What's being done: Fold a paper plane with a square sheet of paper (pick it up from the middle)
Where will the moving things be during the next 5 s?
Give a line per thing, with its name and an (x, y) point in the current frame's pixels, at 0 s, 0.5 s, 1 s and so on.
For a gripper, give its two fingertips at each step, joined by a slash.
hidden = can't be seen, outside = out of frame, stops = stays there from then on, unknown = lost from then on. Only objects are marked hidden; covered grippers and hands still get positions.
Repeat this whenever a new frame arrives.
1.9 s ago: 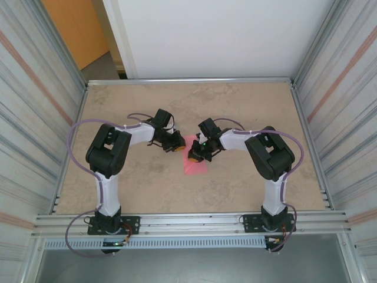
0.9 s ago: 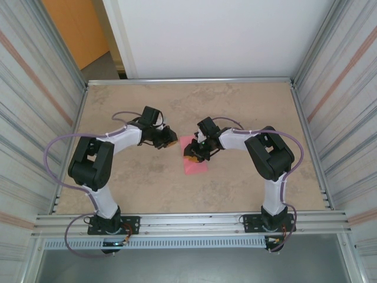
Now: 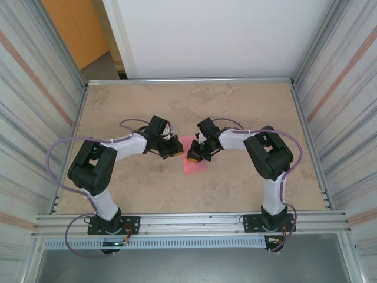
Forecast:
robot's left gripper: (183, 152)/(184, 152) (185, 158)/(186, 157) (185, 159)/(185, 159) (185, 158)/(185, 158) (186, 156)/(186, 156) (192, 164)/(192, 164) (193, 166)/(194, 165) (192, 167)/(192, 167) (191, 168)/(191, 168) (188, 170)/(188, 170) (180, 173)/(180, 173)

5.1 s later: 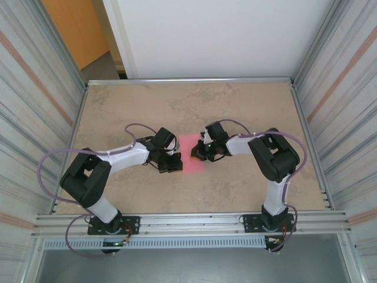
robot's left gripper: (182, 170)/(182, 170) (185, 169)/(185, 169) (184, 170)/(184, 170) (184, 170)/(185, 170) (186, 166)/(187, 166) (186, 169)/(186, 169) (185, 169)/(186, 169) (188, 157)/(190, 156) (184, 157)/(186, 156) stops
robot's right gripper: (191, 156)/(192, 157) (191, 156)/(192, 156) (194, 155)/(195, 155) (188, 162)/(188, 162) (189, 162)/(189, 162) (189, 162)/(189, 162) (202, 149)/(202, 149) (204, 143)/(209, 145) (198, 153)/(203, 156) (197, 153)/(200, 156) (196, 154)/(199, 156)

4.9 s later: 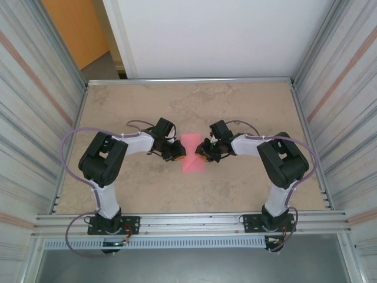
pink paper sheet: (192, 153) (192, 153) (192, 152) (193, 144) (191, 122) (191, 117) (190, 121) (179, 130) (168, 136) (173, 141) (178, 146)
robot's left gripper: (184, 157)/(186, 156) (184, 157)/(186, 156) (183, 157)/(185, 156) (173, 144)/(180, 139) (179, 131)/(185, 123) (183, 127)/(186, 123) (184, 126)/(184, 125) (171, 130)/(172, 129) (163, 134)/(164, 134) (178, 147)/(181, 149) (175, 143)/(188, 145)
robot's right gripper: (196, 154)/(200, 156) (193, 152)/(196, 154) (190, 155)/(192, 156) (192, 143)/(192, 144) (191, 125)/(191, 125) (192, 120)/(192, 121) (195, 120)/(197, 123) (215, 124)/(220, 130) (224, 129)/(230, 134) (237, 131)/(243, 137) (226, 136)/(233, 141)

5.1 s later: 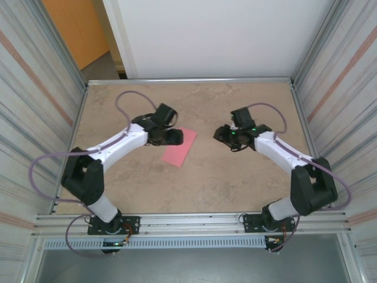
pink paper sheet: (179, 147) (179, 147) (181, 149) (199, 154) stops
robot's left gripper: (164, 140)/(179, 140) (142, 149)/(158, 141) (146, 149)/(162, 141) (161, 154)/(174, 147) (175, 164)/(184, 159) (181, 167)/(187, 164) (183, 168)/(189, 166) (184, 168)/(190, 166) (189, 166)/(194, 164) (191, 160)/(194, 159) (192, 155)/(194, 155)
robot's right gripper: (216, 137)/(223, 141) (173, 147)/(180, 148) (176, 153)/(182, 153) (195, 155)/(202, 156) (197, 156)/(203, 158) stops

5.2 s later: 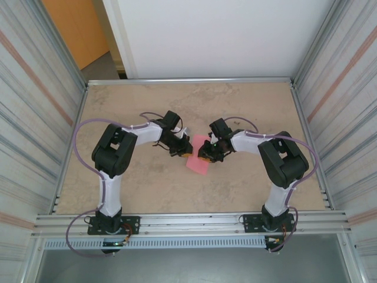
pink paper sheet: (200, 154) (196, 153) (192, 151) (189, 150) (189, 154) (188, 157) (188, 159) stops
robot's left gripper: (193, 155)/(193, 155) (183, 154)/(183, 153) (183, 152)/(183, 152) (182, 152)/(183, 152) (182, 152)/(183, 152) (173, 147)/(176, 144) (183, 143)/(186, 141) (185, 150)/(188, 148) stops
robot's right gripper: (199, 157)/(203, 159) (189, 152)/(202, 150) (178, 163)/(189, 156) (183, 160)/(191, 154) (183, 159)/(186, 157) (186, 163)/(186, 163) (182, 168)/(182, 168) (184, 167)/(184, 166) (186, 166)/(187, 166) stops

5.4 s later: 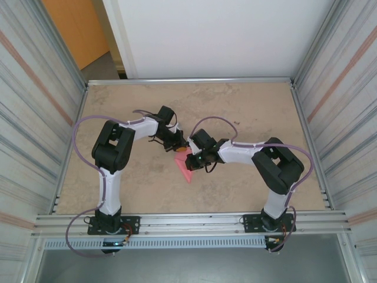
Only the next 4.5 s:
robot's left gripper: (186, 150)/(187, 149) (184, 147)/(185, 147) (181, 149)/(181, 148) (181, 150)/(182, 150) (181, 150)/(182, 150) (177, 147)/(179, 145) (179, 160)/(180, 159) (181, 160)/(182, 160) (182, 154)/(183, 153) (182, 154)/(183, 154)

